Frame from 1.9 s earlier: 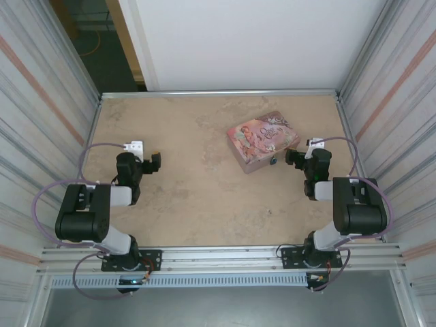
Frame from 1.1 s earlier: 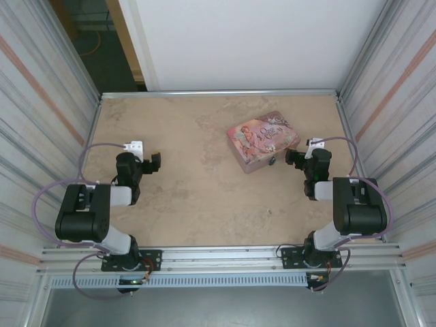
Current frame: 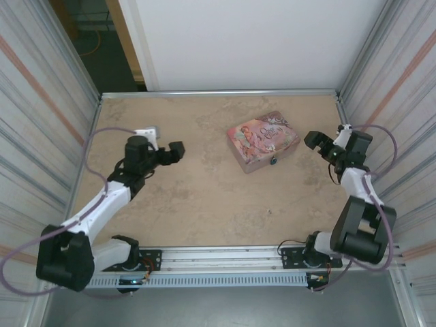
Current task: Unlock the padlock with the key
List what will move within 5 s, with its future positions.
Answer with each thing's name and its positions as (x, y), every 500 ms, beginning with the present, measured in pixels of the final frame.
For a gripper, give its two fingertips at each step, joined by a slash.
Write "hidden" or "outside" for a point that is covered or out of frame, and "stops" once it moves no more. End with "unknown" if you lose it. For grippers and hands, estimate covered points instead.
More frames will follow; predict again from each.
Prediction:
pink illustrated tin box: (263, 142) (263, 142) (260, 142) (252, 143) (238, 146) (236, 150) stops
small blue padlock: (273, 161) (273, 161) (268, 162) (256, 164) (233, 168) (228, 170) stops
robot's left gripper: (161, 147)/(182, 145) (219, 153)/(237, 152) (235, 161)/(252, 157) (226, 156)/(241, 150) (208, 151)/(223, 144) (204, 148)/(220, 141) (195, 146)/(210, 140) (177, 165)/(194, 160) (170, 168)/(188, 162) stops
robot's right gripper: (307, 136)/(322, 146) (293, 132)/(305, 143) (282, 133)/(294, 141) (270, 142)/(283, 148) (249, 162)/(265, 164) (243, 169)/(260, 171) (258, 175)/(278, 178) (263, 202)/(279, 204) (267, 210)/(275, 211) (269, 212)/(272, 212) (268, 210)/(269, 210)

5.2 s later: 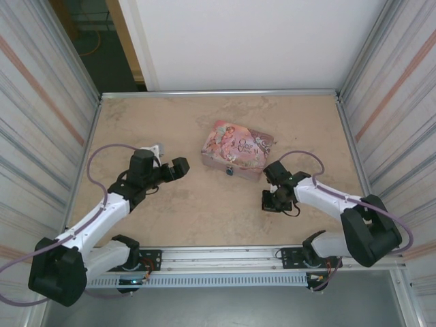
small metal key: hidden hidden (244, 168) (242, 167) (240, 164) (237, 163) (232, 161) (226, 159) stops
robot's left gripper: (168, 169)/(187, 164) (178, 160)/(192, 157) (215, 151)/(224, 152) (233, 155)/(240, 156) (239, 157)/(244, 158) (241, 158)/(242, 158) (224, 149)/(224, 149) (227, 153)/(227, 153) stops
robot's right gripper: (267, 208)/(267, 208) (256, 183)/(256, 183) (247, 171)/(247, 171) (244, 169)/(244, 169) (241, 166)/(241, 166) (240, 166)/(243, 166) (239, 164)/(246, 163) (224, 162)/(228, 160) (224, 161)/(227, 160) stops

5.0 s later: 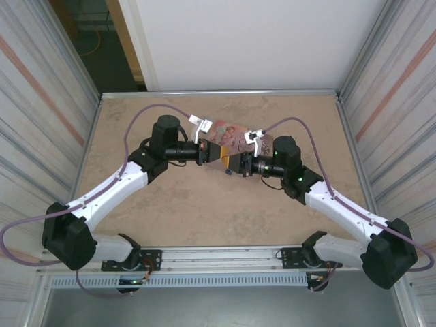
small blue padlock: (230, 171) (230, 171) (230, 171) (230, 171) (227, 170) (223, 168) (221, 167) stops
robot's left gripper: (227, 152)/(227, 152) (222, 149)/(226, 151) (200, 157)/(210, 159) (210, 173)/(221, 177) (217, 168)/(227, 172) (213, 162)/(224, 166) (212, 166)/(223, 171) (213, 167)/(223, 172) (215, 167)/(224, 171) stops
robot's right gripper: (223, 159)/(225, 158) (225, 159)/(225, 159) (240, 160)/(240, 160) (252, 159)/(252, 159) (252, 159)/(253, 159) (243, 160)/(243, 160) stops

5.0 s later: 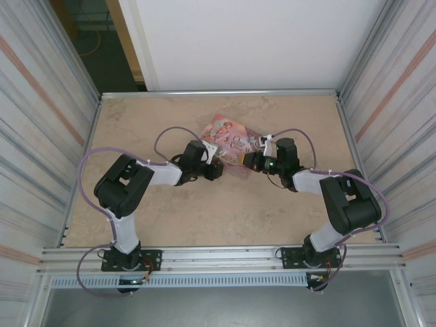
pink illustrated tin box: (232, 147) (235, 148) (236, 148) (236, 147) (236, 146) (237, 145) (238, 144) (239, 144) (241, 144) stops
small blue padlock: (219, 166) (222, 166) (222, 166) hidden hidden hidden hidden hidden hidden (224, 158) (224, 157)
robot's left gripper: (218, 168)/(223, 169) (221, 170)/(222, 171) (218, 166)/(222, 167) (217, 164)/(226, 166) (219, 163)/(227, 167) (220, 163)/(227, 166) (221, 163)/(227, 165) (222, 161)/(228, 164) (221, 159)/(227, 162) stops

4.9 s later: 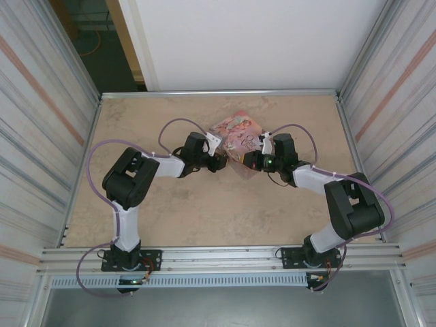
pink illustrated tin box: (244, 144) (244, 144) (244, 144) (244, 144) (242, 145) (238, 150) (236, 152) (238, 152) stops
small blue padlock: (224, 157) (225, 158) (225, 158) (224, 158) (222, 160) (220, 166) (220, 170) (222, 169) stops
robot's left gripper: (223, 158)/(227, 161) (218, 158)/(224, 163) (205, 153)/(214, 159) (203, 156)/(211, 163) (203, 159)/(211, 166) (203, 163)/(211, 172) (211, 166)/(219, 176) (218, 165)/(226, 174) (220, 165)/(228, 174) stops
robot's right gripper: (241, 159)/(241, 159) (241, 157)/(241, 157) (228, 142)/(228, 142) (219, 134)/(219, 134) (215, 139)/(215, 139) (209, 147)/(210, 147) (217, 149)/(217, 149) (229, 156)/(229, 156) stops

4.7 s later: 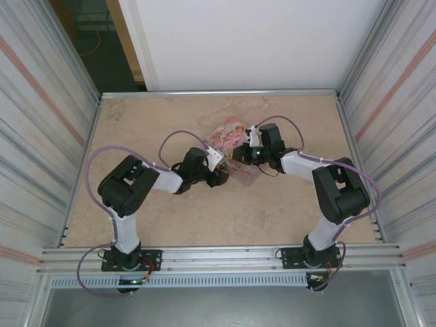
small metal key: hidden hidden hidden hidden hidden hidden (238, 172) (240, 184) (243, 185) (242, 182) (240, 179)
robot's left gripper: (222, 167)/(229, 174) (224, 167)/(229, 172) (225, 169)/(230, 172) (227, 168)/(231, 171) (227, 169)/(233, 173) (228, 169)/(232, 172) (226, 172)/(230, 174) (230, 174)/(234, 175) stops
robot's right gripper: (230, 156)/(230, 156) (231, 156)/(231, 156) (238, 158)/(239, 158) (241, 160)/(241, 160) (242, 163)/(242, 163) (242, 163)/(242, 163) (241, 167)/(242, 167) (241, 187)/(242, 187) (245, 190)/(245, 190) (241, 187)/(241, 187) (239, 184)/(239, 184)

